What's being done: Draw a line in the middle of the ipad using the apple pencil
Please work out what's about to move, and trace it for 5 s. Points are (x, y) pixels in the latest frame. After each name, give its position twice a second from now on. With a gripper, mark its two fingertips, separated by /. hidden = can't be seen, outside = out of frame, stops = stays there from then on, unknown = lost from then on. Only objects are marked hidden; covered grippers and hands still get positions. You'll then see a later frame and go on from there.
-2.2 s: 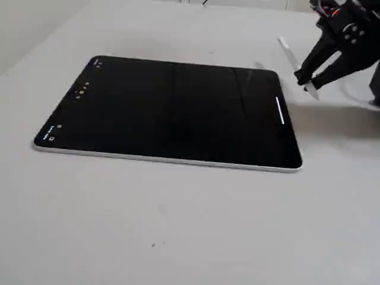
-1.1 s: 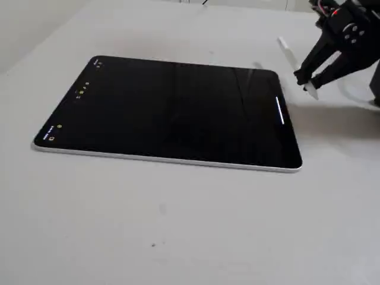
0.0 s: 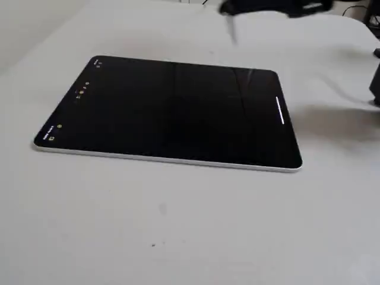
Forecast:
white Apple Pencil: (228, 14) (170, 25) (140, 36) (134, 42) (133, 46) (135, 49) (145, 49) (168, 50) (188, 51) (193, 51) (193, 51)
black robot gripper: (221, 9)/(229, 4) (166, 36)/(176, 25) (138, 56)/(148, 44) (134, 68)/(144, 54) (134, 76)/(144, 61) (136, 79)/(145, 64) (147, 80)/(156, 66) (170, 82)/(179, 67) (190, 83)/(199, 68) (194, 82)/(203, 68) (195, 82)/(203, 68)

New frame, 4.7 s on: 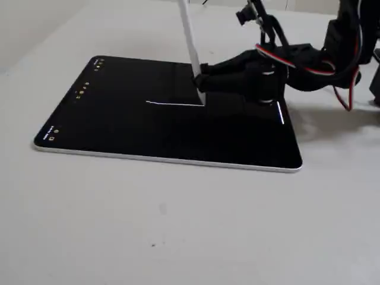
white Apple Pencil: (193, 51) (193, 51) (193, 51) hidden hidden (290, 10) (287, 41) (288, 65) (289, 69) stops
black robot gripper: (195, 82)/(203, 68) (195, 82)/(203, 68) (195, 82)/(203, 68) outside outside (283, 5)/(289, 17) (287, 46)/(294, 57) (288, 73)/(296, 83) (288, 77)/(296, 87) stops

